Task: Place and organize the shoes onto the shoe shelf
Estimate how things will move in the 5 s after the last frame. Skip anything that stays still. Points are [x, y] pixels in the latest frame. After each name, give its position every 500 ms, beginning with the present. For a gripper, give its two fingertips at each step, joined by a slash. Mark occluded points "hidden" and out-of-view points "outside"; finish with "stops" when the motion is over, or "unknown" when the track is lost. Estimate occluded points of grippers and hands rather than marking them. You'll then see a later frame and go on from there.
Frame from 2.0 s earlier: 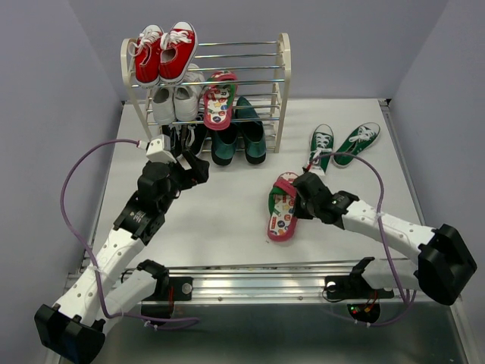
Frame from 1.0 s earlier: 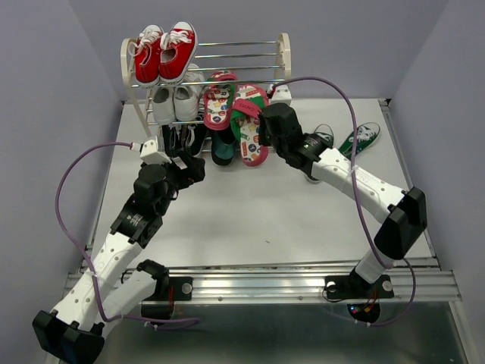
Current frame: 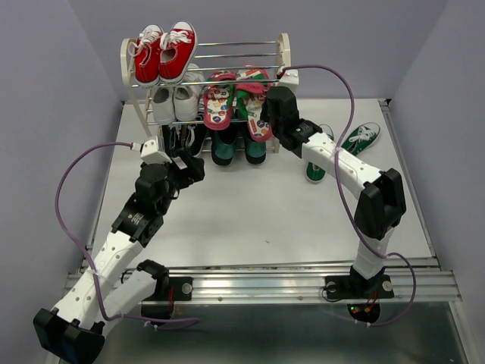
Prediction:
pink and green flip-flop: [255, 102] [258, 91] [257, 93] [257, 99] stops
robot's right gripper: [268, 103]/[268, 103] [268, 94]/[268, 94] [265, 96]/[266, 97] [257, 89]/[271, 94] [249, 96]/[274, 102] [248, 110]/[273, 113] [242, 111]/[267, 114] [241, 115]/[267, 117] [242, 116]/[265, 115] [242, 118]/[265, 115] [244, 118]/[270, 113]

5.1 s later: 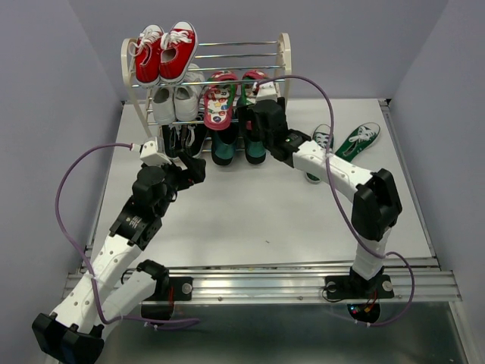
green sneaker with white laces: [319, 153] [319, 153] [319, 153] [319, 153] [319, 153] [318, 153] [311, 146] [279, 175] [288, 201] [290, 196] [296, 212]
robot's right gripper: [245, 120]/[271, 115] [271, 136]/[299, 134] [302, 164]/[327, 169] [306, 164]/[328, 169] [311, 166]/[324, 170] [318, 169]/[318, 169] [316, 159]/[317, 159] [291, 171]/[291, 170] [282, 158]/[282, 158] [287, 195]/[300, 192] [302, 206]/[327, 210]

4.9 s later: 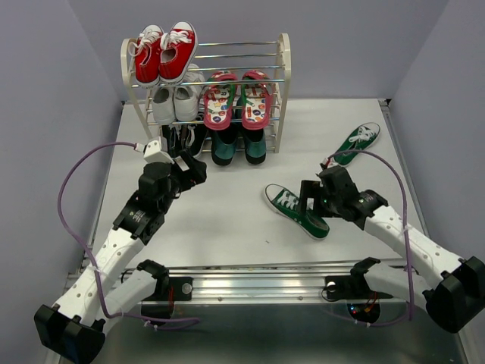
green sneaker with white laces: [296, 212] [296, 212] [296, 212] [296, 212] [297, 212] [267, 176] [259, 120] [259, 71] [258, 58] stops
robot's right gripper: [297, 210]/[321, 211] [320, 220]/[348, 227] [321, 227]/[338, 232] [321, 226]/[336, 231] [325, 230]/[325, 230] [303, 186]/[303, 186] [299, 108]/[299, 108] [284, 84]/[285, 84] [279, 59]/[286, 72] [261, 60]/[285, 73] [266, 69]/[297, 58]

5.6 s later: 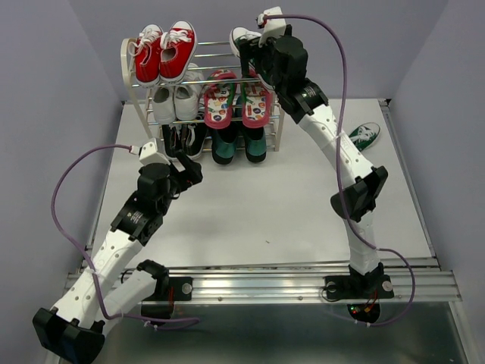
green sneaker with white laces: [258, 58] [258, 58] [262, 54] [268, 49] [266, 55] stops
green sneaker with white laces: [356, 145] [356, 145] [356, 145] [356, 145] [356, 145] [356, 145] [356, 145] [356, 145] [349, 158] [322, 177] [284, 197]
robot's left gripper: [175, 173]/[199, 164] [174, 173]/[198, 164] [174, 173]/[198, 164] [174, 173]/[198, 164] [174, 173]/[197, 164] [172, 173]/[196, 164] [175, 174]/[198, 166] [186, 175]/[208, 170] [185, 175]/[208, 170] [197, 179]/[218, 175] [206, 185]/[226, 179]
robot's right gripper: [242, 50]/[269, 41] [258, 41]/[259, 41] [271, 35]/[271, 35] [275, 32]/[284, 33] [263, 21]/[291, 23] [325, 84]/[357, 94] [361, 116]/[383, 130] [356, 125]/[373, 135] [358, 145]/[358, 145] [308, 178]/[309, 179] [270, 195]/[279, 198]

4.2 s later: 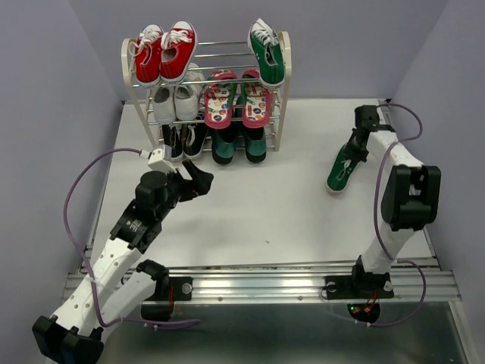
green sneaker with white laces: [345, 165] [307, 185] [269, 206] stops
robot's left gripper: [190, 180]/[212, 174] [199, 180]/[220, 176] [221, 195]/[242, 192] [259, 214]/[282, 217] [256, 224]/[281, 228] [253, 223]/[278, 226] [253, 223]/[278, 226] [254, 225]/[279, 225] [251, 222]/[277, 220] [248, 228]/[272, 225] [256, 230]/[272, 229]
robot's right gripper: [347, 160]/[347, 160] [295, 190]/[296, 190] [263, 184]/[284, 192] [312, 159]/[333, 172] [317, 167]/[340, 179] [318, 170]/[341, 181] [320, 170]/[343, 182] [319, 172]/[342, 183] [319, 174]/[342, 185] stops

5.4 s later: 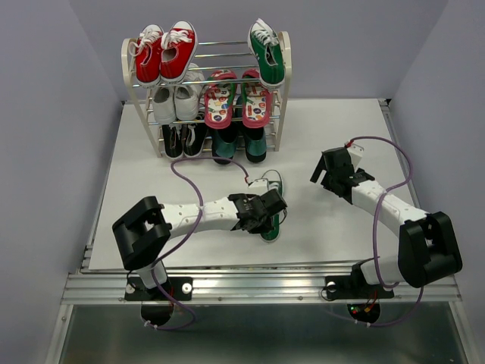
green sneaker with white laces: [271, 206] [274, 183] [279, 143] [274, 94] [229, 49] [201, 39] [202, 33] [216, 36] [224, 47] [227, 57] [227, 57]
robot's left gripper: [266, 229]/[266, 229] [254, 215]/[254, 215] [246, 159]/[246, 159] [229, 78]/[229, 78] [177, 56]/[177, 56] [177, 63]/[177, 63] [199, 64]/[199, 64] [217, 69]/[217, 69] [217, 70]/[219, 68] [212, 64]/[222, 55] [196, 86]/[222, 73]
robot's right gripper: [318, 177]/[342, 188] [319, 177]/[342, 187] [319, 179]/[343, 189] [319, 180]/[342, 189] [317, 181]/[340, 190] [314, 183]/[338, 192] [313, 184]/[337, 193] [313, 184]/[337, 193] [313, 184]/[337, 193] [313, 184]/[337, 192] [300, 143]/[324, 144]

